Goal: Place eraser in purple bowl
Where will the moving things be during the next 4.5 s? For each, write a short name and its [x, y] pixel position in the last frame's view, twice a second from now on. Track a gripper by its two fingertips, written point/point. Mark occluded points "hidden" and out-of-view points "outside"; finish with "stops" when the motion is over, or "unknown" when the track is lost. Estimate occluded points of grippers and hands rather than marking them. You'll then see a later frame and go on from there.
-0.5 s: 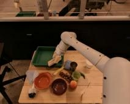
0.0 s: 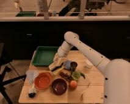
beige and black eraser: [56, 65] [57, 69] [58, 73] [57, 78] [56, 80] [56, 81] [56, 85] [57, 85] stops
robot's right gripper: [55, 64]/[55, 63] [57, 67]/[56, 66] [58, 71]/[58, 71] [58, 75]/[58, 75] [58, 78]/[57, 77] [57, 78]/[56, 78] [57, 81]/[56, 81] [58, 82]/[57, 82] [60, 82]/[56, 81] [64, 84]/[53, 79]

